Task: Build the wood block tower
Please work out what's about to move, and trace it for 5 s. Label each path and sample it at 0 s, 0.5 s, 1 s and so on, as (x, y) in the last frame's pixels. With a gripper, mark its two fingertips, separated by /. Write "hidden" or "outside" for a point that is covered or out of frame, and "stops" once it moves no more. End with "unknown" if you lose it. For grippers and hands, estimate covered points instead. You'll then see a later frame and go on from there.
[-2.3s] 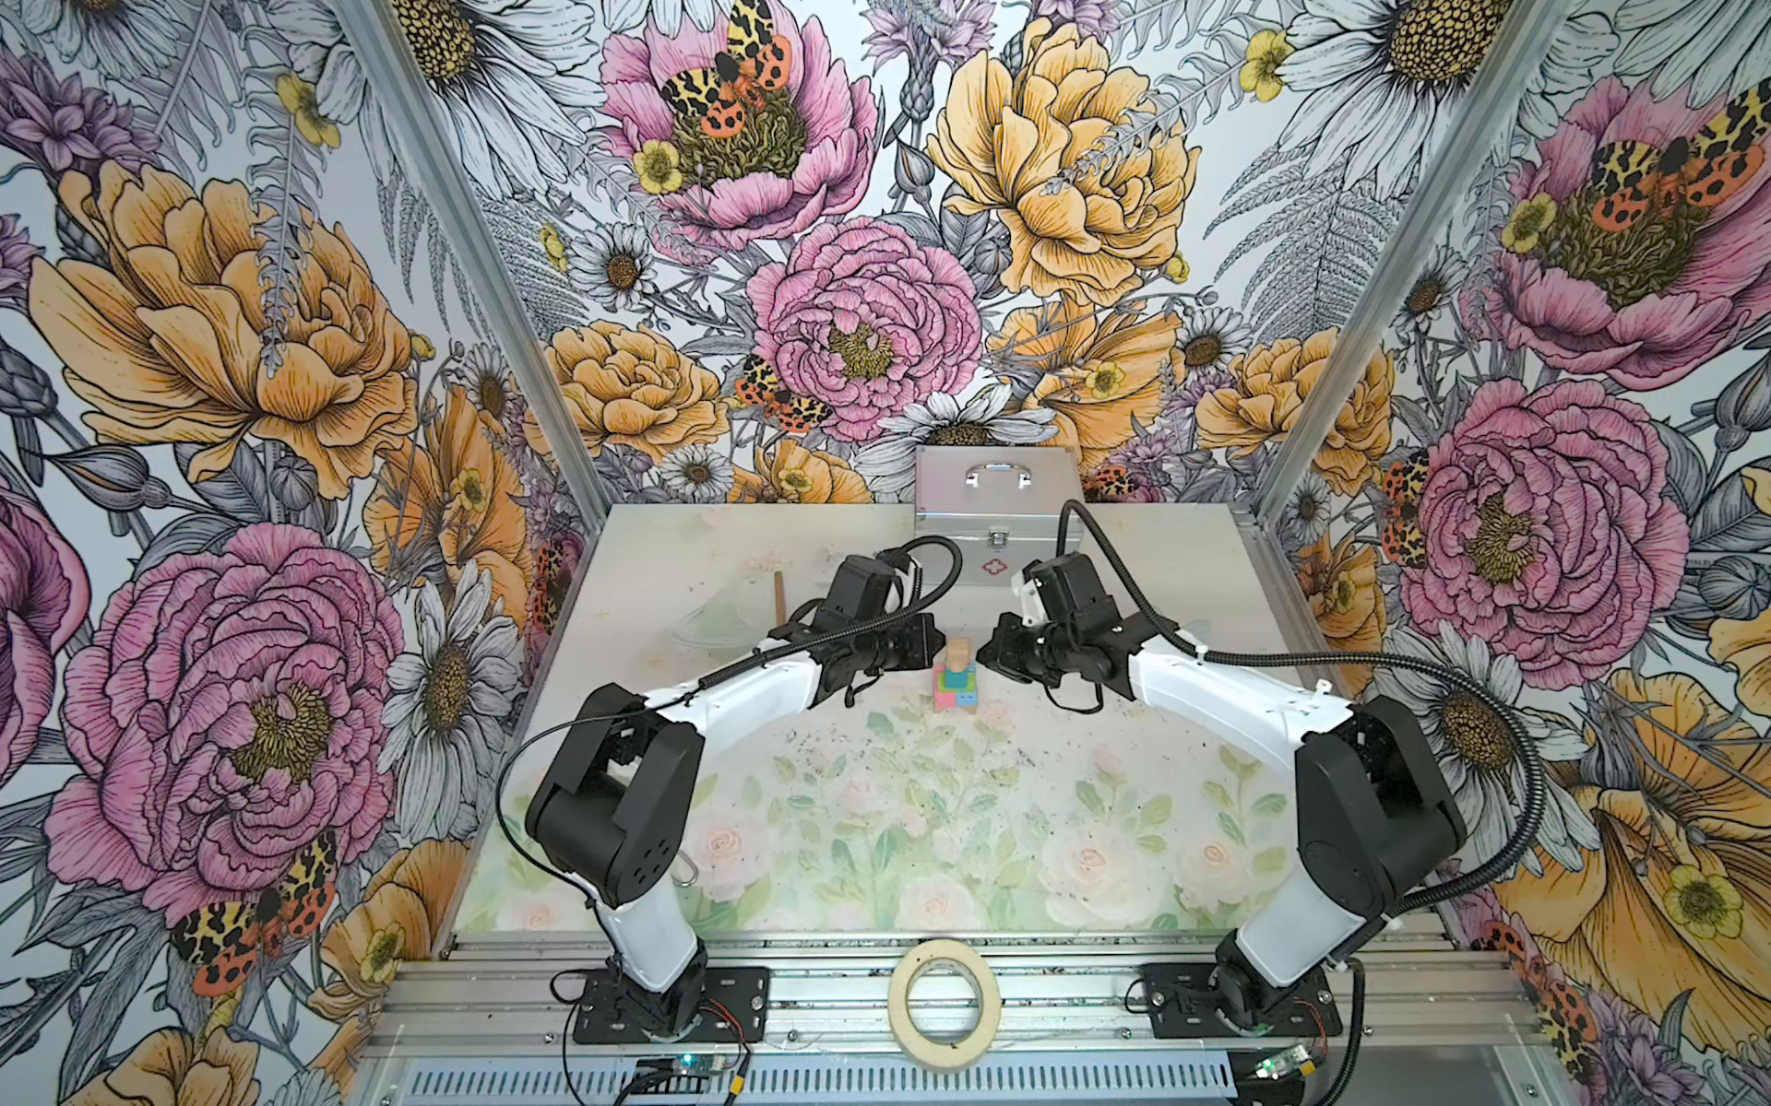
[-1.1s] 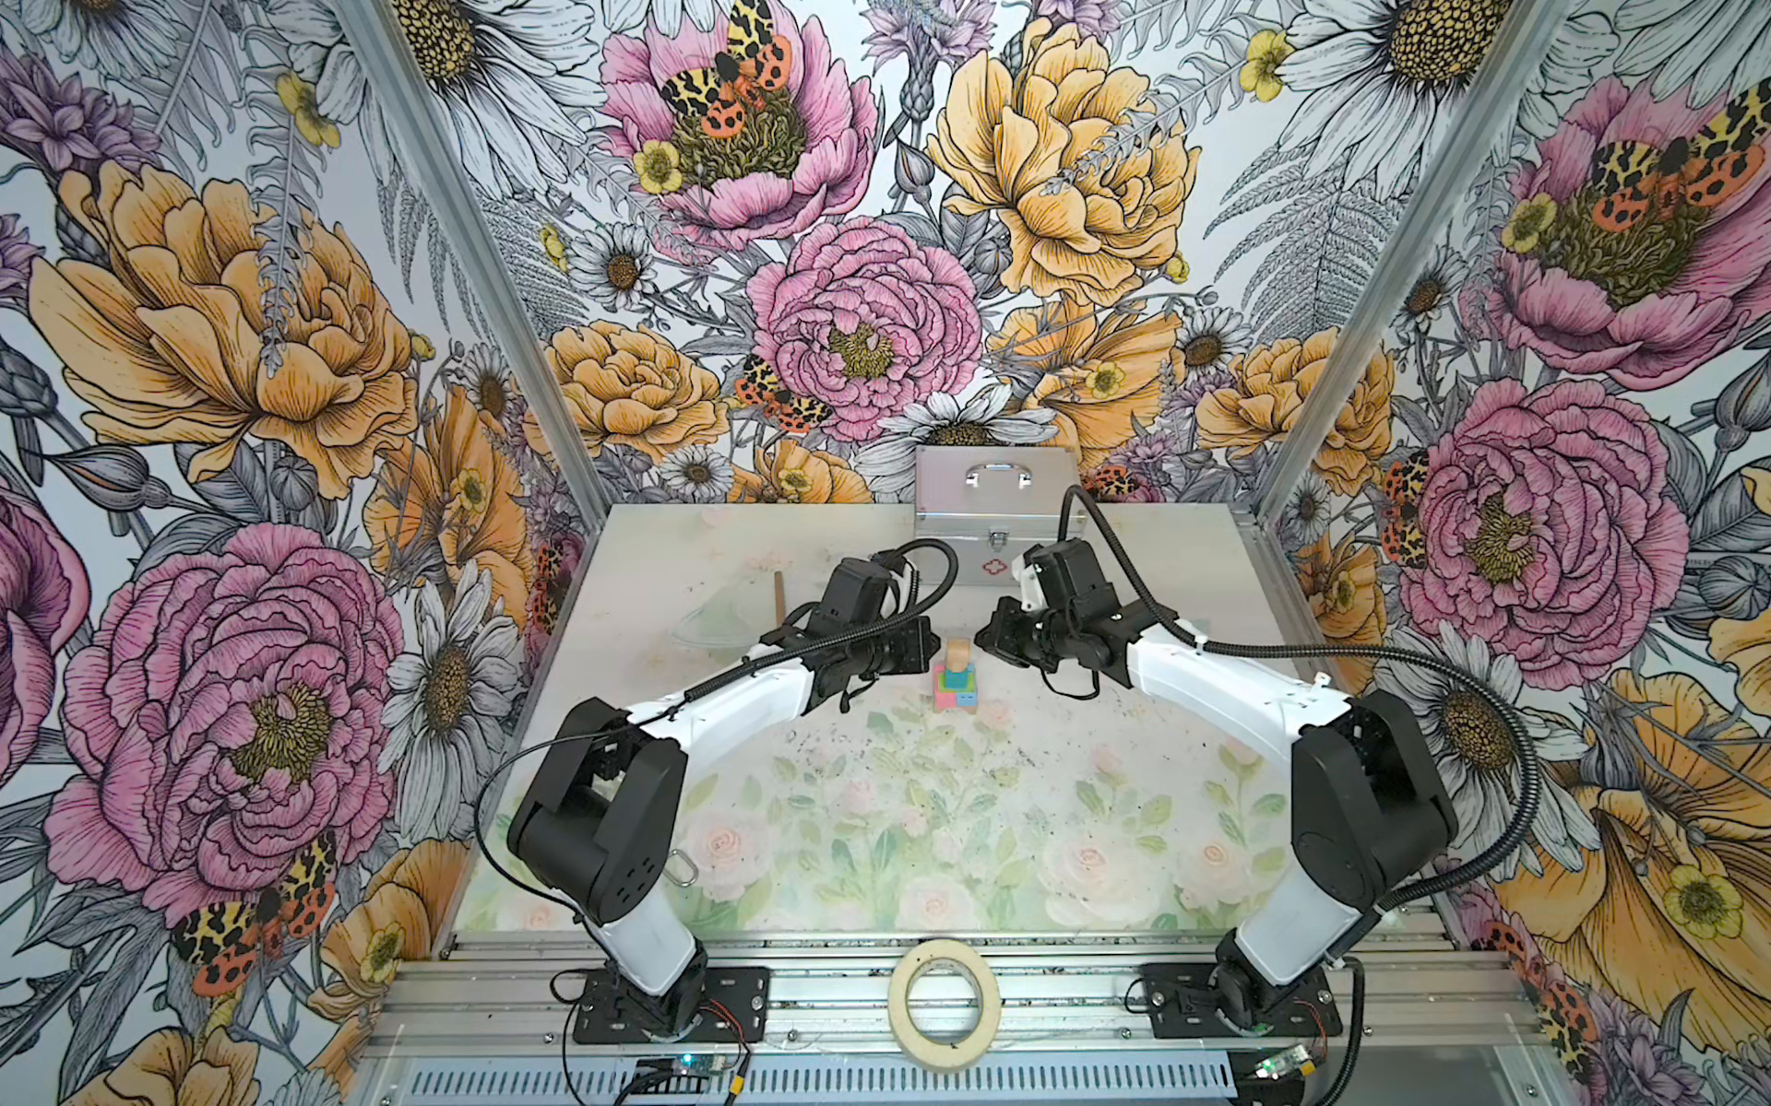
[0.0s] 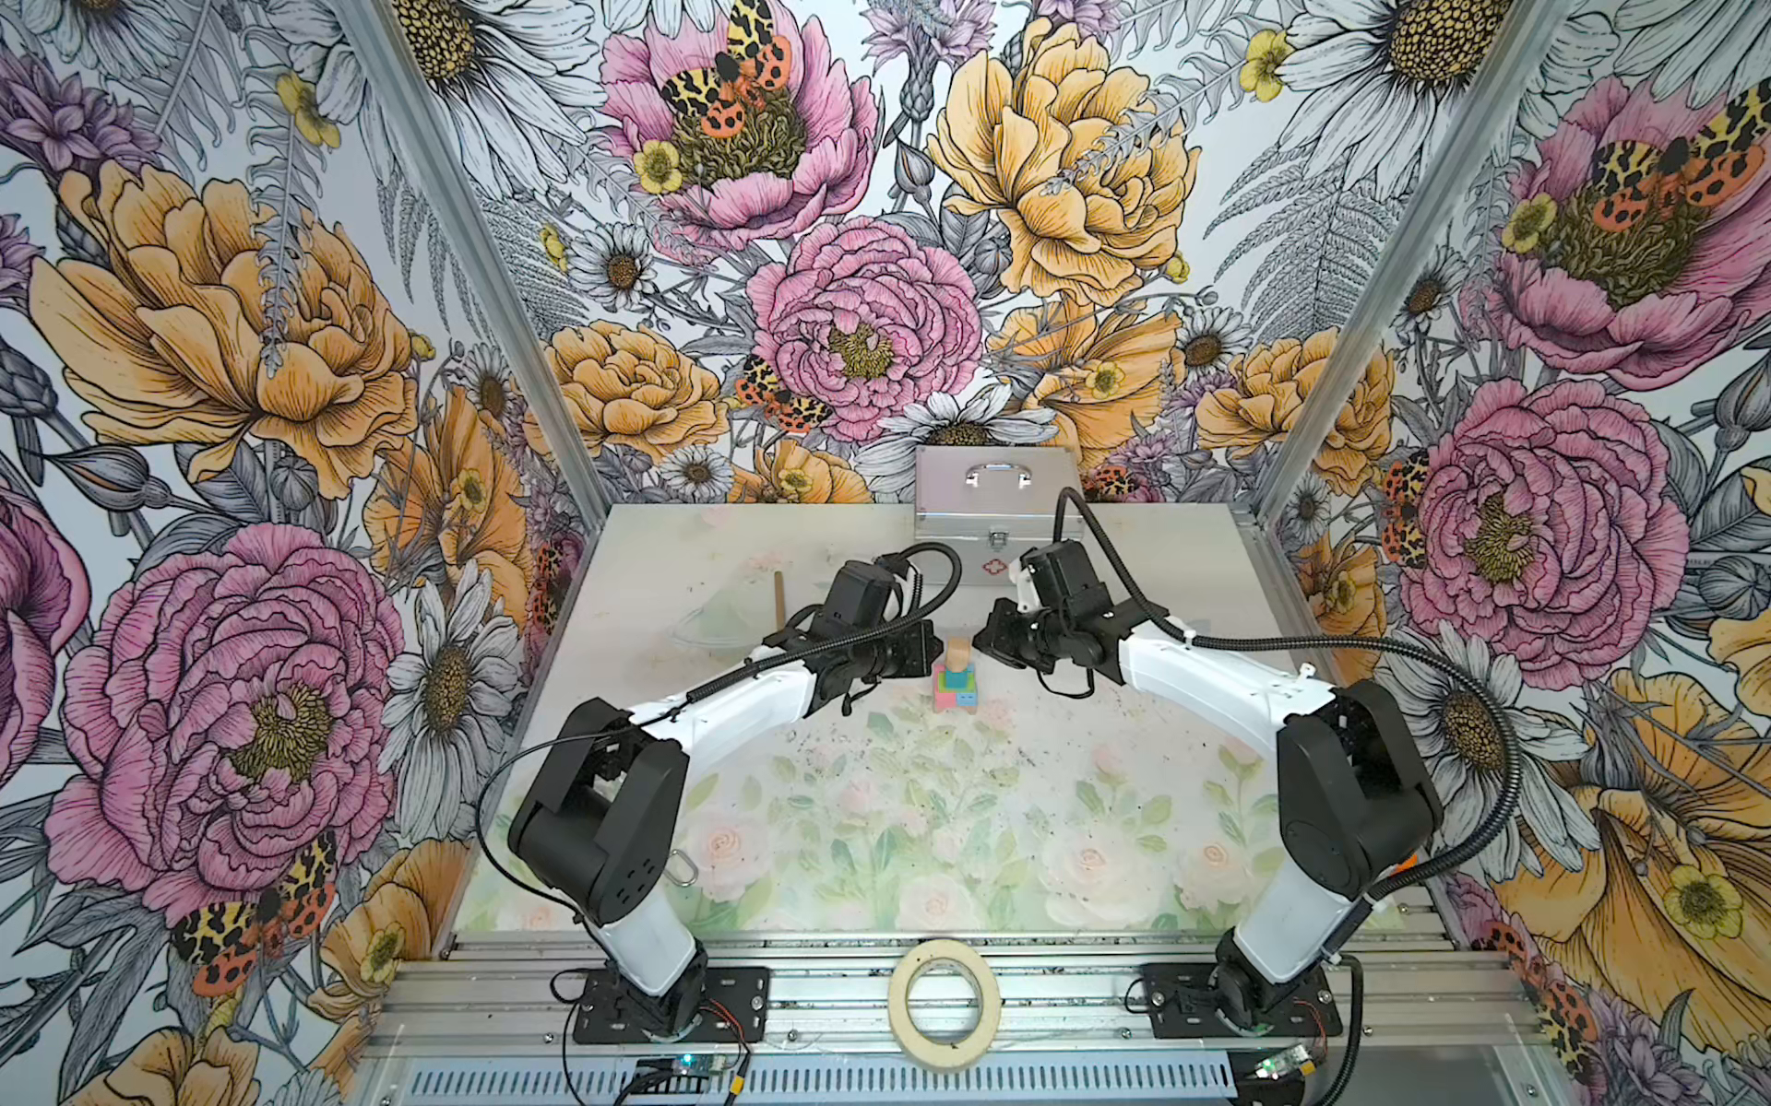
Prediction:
left gripper: (941, 641)/(944, 650) (941, 641)/(944, 650) (941, 641)/(944, 650) (941, 641)/(944, 650) (940, 641)/(942, 650) (936, 639)/(939, 648) (917, 627)/(924, 640) (783, 653)/(827, 651) (620, 688)/(708, 666) (639, 670)/(720, 656) (658, 651)/(731, 646)
right gripper: (971, 647)/(974, 639) (971, 647)/(974, 639) (971, 647)/(974, 639) (970, 645)/(972, 637) (976, 640)/(979, 631) (993, 631)/(997, 622) (1053, 625)/(1060, 610) (1118, 647)/(1131, 619) (1184, 675)/(1204, 633) (1172, 665)/(1224, 641) (1159, 655)/(1244, 648)

